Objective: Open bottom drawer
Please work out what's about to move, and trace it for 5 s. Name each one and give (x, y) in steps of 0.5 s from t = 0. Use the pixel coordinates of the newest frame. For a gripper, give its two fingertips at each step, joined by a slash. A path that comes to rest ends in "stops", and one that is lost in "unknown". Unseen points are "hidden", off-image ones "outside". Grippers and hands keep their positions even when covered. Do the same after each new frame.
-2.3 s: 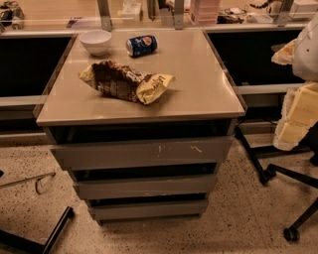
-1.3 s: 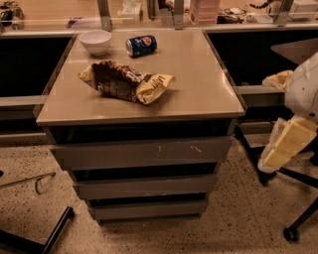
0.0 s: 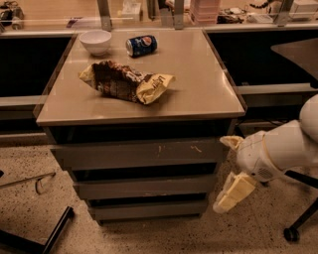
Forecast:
white gripper with yellow fingers: (221, 140)/(218, 209) (213, 156)/(209, 223) (206, 172)/(199, 236) (197, 187)/(188, 247) (185, 200)/(172, 252) (186, 201)/(168, 252) (186, 201)/(166, 252) (187, 200)/(165, 247) (187, 199)/(164, 242) (186, 199)/(163, 239) (185, 199)/(162, 236)

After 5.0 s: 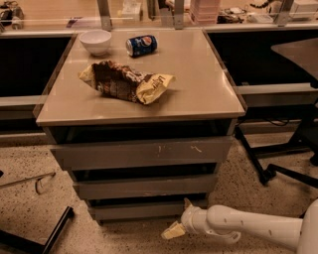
white gripper with yellow fingers: (185, 199)/(162, 236) (185, 200)/(162, 235) (185, 202)/(162, 235) (187, 202)/(163, 234) (191, 200)/(165, 231) (191, 196)/(165, 227) (189, 193)/(163, 224) (186, 195)/(162, 224) (184, 196)/(160, 225) (182, 196)/(159, 226) (182, 196)/(159, 227)

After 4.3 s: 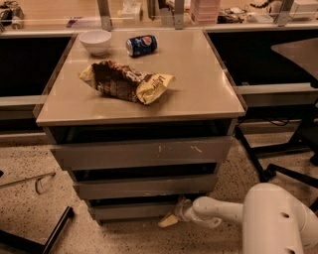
gray drawer: (148, 208) (148, 209) (148, 210) (148, 211) (148, 213) (148, 213) (148, 213) (148, 217) (148, 218) (148, 220) (148, 224)
white gripper with yellow fingers: (182, 196)/(160, 225) (182, 196)/(159, 227) (182, 198)/(159, 229) (181, 200)/(159, 232) (179, 202)/(158, 236) (177, 203)/(157, 238) (175, 206)/(156, 244) (175, 214)/(156, 252) (176, 215)/(156, 252) (177, 219)/(157, 252) (177, 227)/(158, 252)

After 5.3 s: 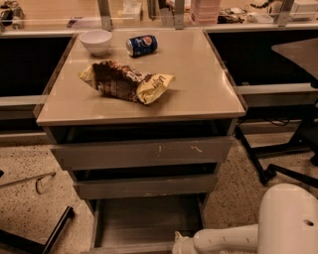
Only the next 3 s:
white gripper with yellow fingers: (177, 232)/(158, 252) (176, 236)/(158, 252) (176, 245)/(159, 252) (178, 241)/(160, 252) (187, 231)/(168, 252) (200, 222)/(176, 252) (212, 215)/(184, 252)

